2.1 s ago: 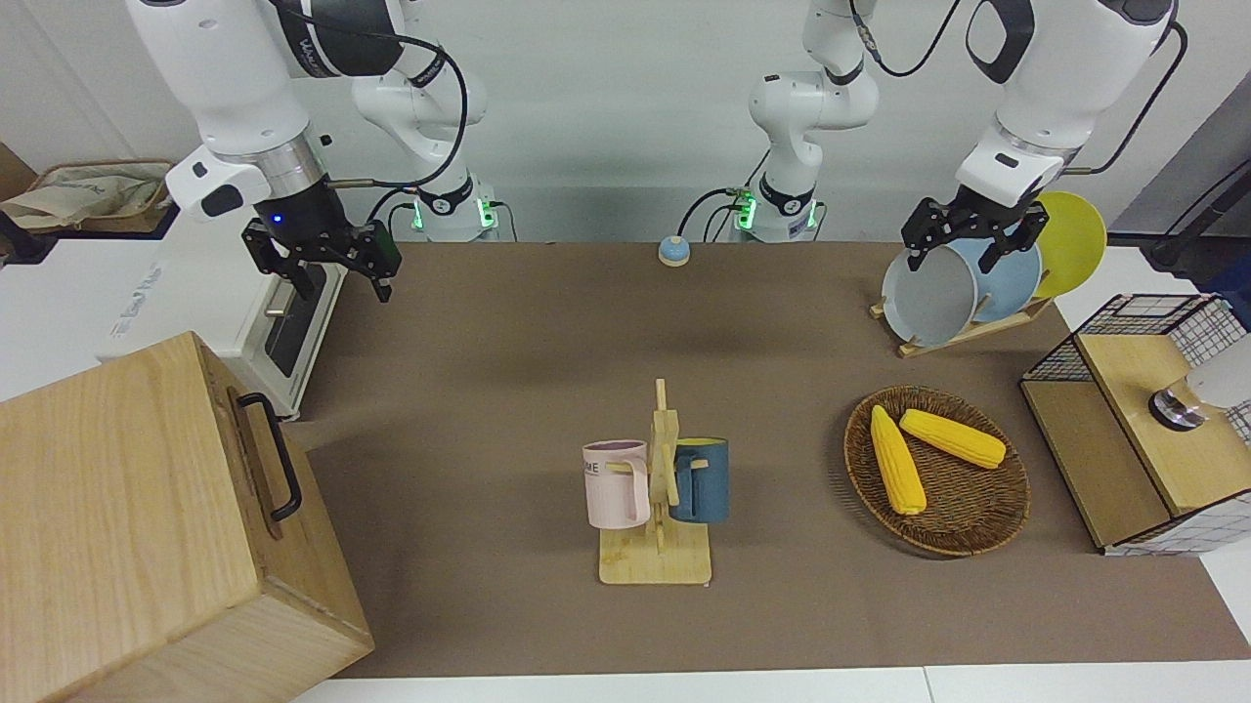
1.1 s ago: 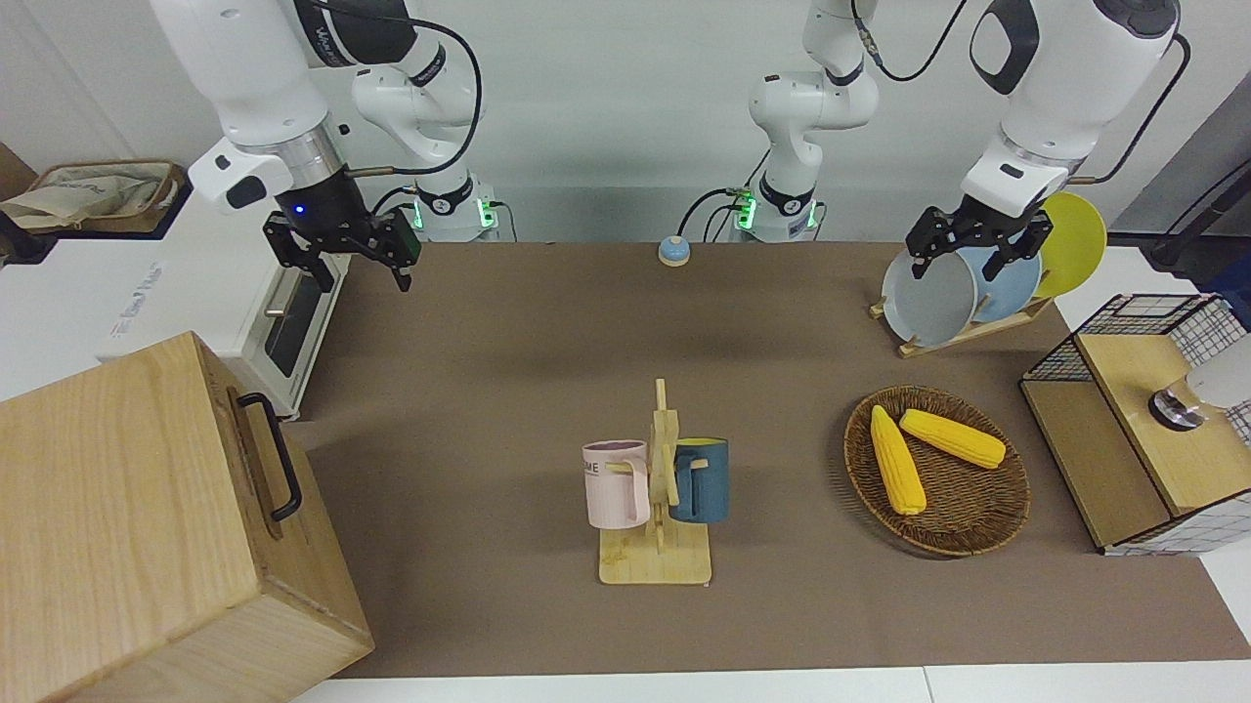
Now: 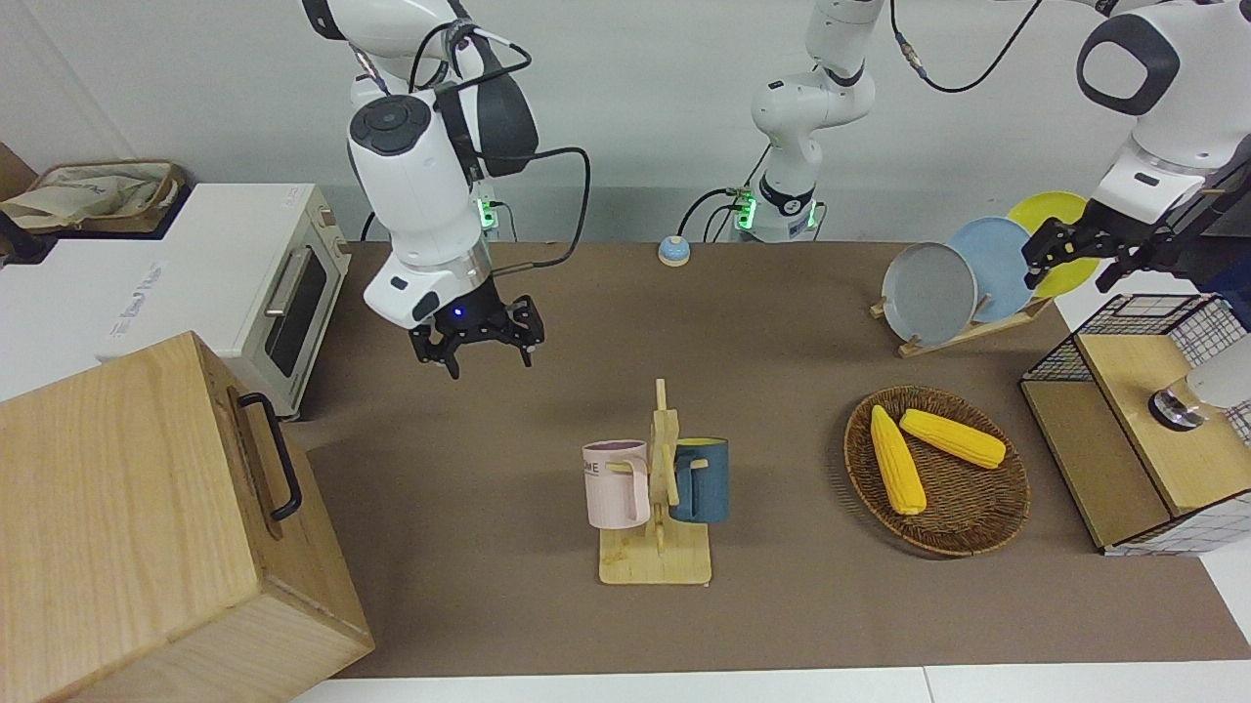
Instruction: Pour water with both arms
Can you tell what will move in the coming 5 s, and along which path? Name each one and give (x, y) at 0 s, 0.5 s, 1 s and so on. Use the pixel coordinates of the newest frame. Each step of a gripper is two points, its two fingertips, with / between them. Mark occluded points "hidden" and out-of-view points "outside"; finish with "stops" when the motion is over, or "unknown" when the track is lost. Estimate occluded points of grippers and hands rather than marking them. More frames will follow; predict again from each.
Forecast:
pink mug: (616, 484) (616, 484) (616, 484) (614, 488) (616, 494) (616, 494) (564, 480) (508, 464) (543, 418) (602, 365) (683, 342)
white bottle with silver cap: (1216, 383) (1216, 383) (1216, 383) (1216, 383) (1216, 383) (1216, 383) (1217, 382) (1218, 381) (1203, 345) (1182, 301) (1113, 283)
left gripper: (455, 377)/(530, 365) (498, 432)/(565, 408) (540, 487)/(601, 451) (556, 494)/(599, 461) (575, 488)/(586, 473) (575, 488)/(586, 473) (523, 473)/(535, 456) (467, 456)/(480, 439) (509, 408)/(522, 394) (577, 353)/(590, 344) (659, 328)/(673, 321)
right gripper: (1030, 285)/(1102, 289) (1108, 303)/(1171, 309) (1186, 322)/(1240, 329) (1209, 344)/(1249, 352) (1214, 367)/(1249, 375) (1205, 376)/(1249, 386) (1208, 380)/(1249, 388) (1211, 384)/(1249, 390) (1192, 351)/(1235, 352) (1163, 311)/(1215, 305) (1080, 296)/(1138, 287)

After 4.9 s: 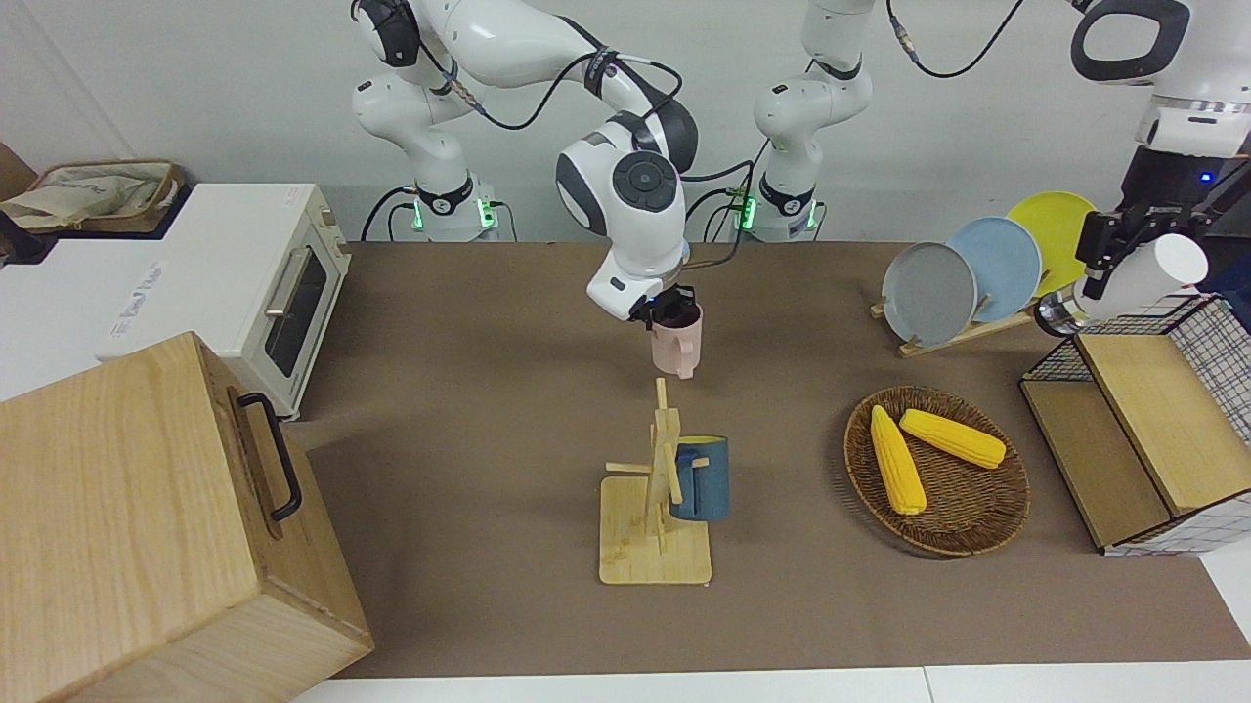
pink mug: (676, 342) (724, 344) (735, 351) stops
white bottle with silver cap: (1126, 283) (1027, 279) (1003, 279) (1000, 280) (983, 285) (896, 296) (838, 293) (793, 287) (780, 283) (754, 282) (747, 287)
left gripper: (653, 328)/(667, 320) (701, 330)/(714, 322) (710, 335)/(728, 329) (700, 339)/(747, 334) (687, 333)/(749, 330) (616, 301)/(682, 303) (458, 278)/(534, 279) (329, 275)/(409, 273) (307, 274)/(388, 273) stops
right gripper: (1093, 297)/(1151, 287) (997, 289)/(1050, 283) (975, 289)/(1026, 283) (972, 290)/(1023, 284) (955, 294)/(1006, 289) (869, 302)/(922, 301) (811, 299)/(863, 299) (768, 293)/(818, 293) (755, 287)/(805, 289) (731, 283)/(778, 285) (725, 286)/(770, 290)

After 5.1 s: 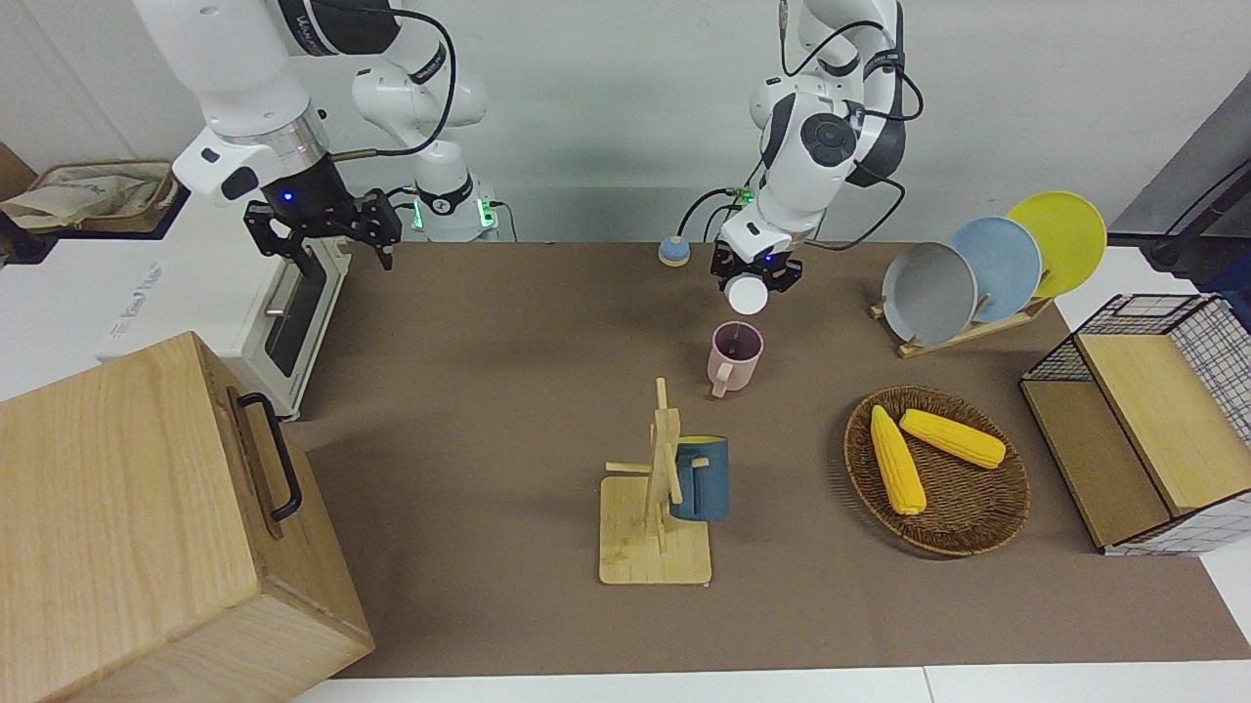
white bottle with silver cap: (745, 289) (745, 296) (747, 297) (749, 294) (755, 289) (756, 288) (763, 288) (791, 291) (962, 297) (1176, 328) (1223, 357)
right gripper: (723, 287)/(768, 291) (724, 292)/(769, 296) (725, 293)/(770, 297) (728, 291)/(773, 294) (733, 285)/(778, 289) (733, 284)/(779, 289) (740, 287)/(788, 291) (767, 296)/(817, 295) (930, 307)/(989, 303) (1139, 339)/(1204, 334) (1214, 355)/(1249, 362)

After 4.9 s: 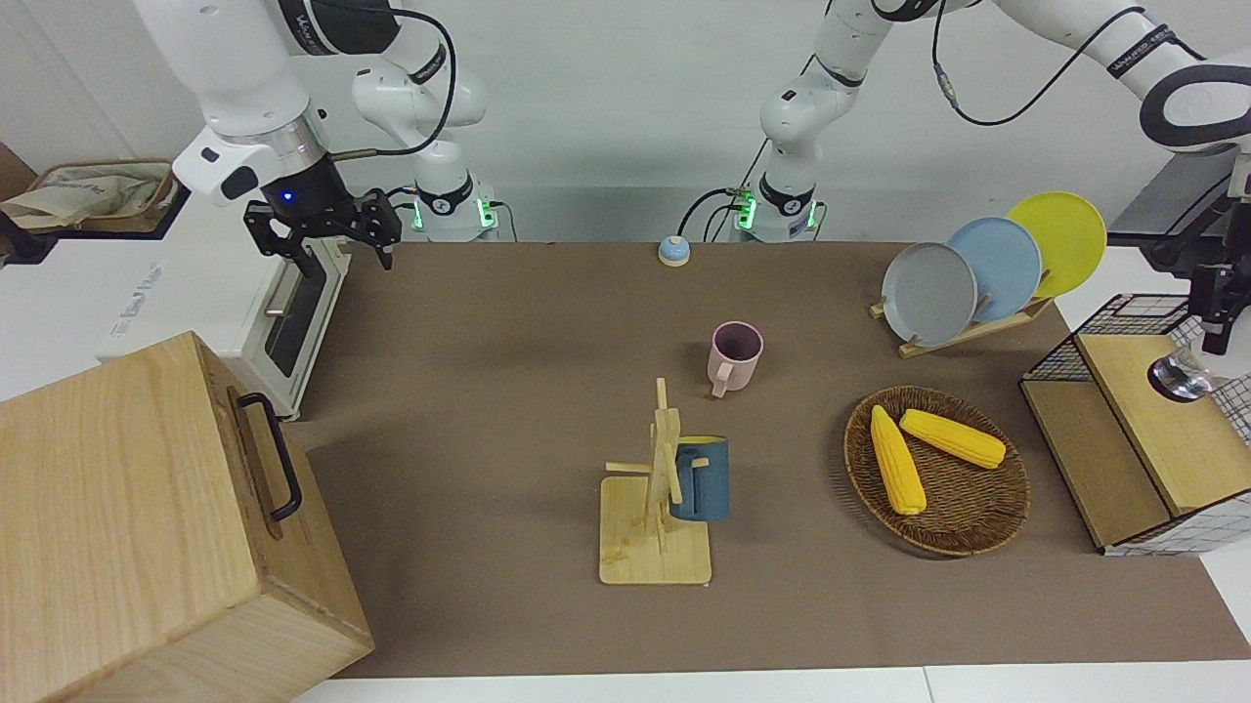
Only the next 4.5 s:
white bottle with silver cap: (1222, 353) (1233, 377) (1227, 383) stops
right gripper: (1212, 351)/(1249, 359) (1225, 375)/(1249, 381) (1220, 382)/(1249, 388) (1214, 384)/(1249, 391) (1202, 364)/(1249, 372) (1179, 320)/(1239, 331) (1146, 269)/(1212, 286) (1090, 268)/(1158, 281) (1034, 266)/(1104, 276) (1005, 266)/(1075, 273)

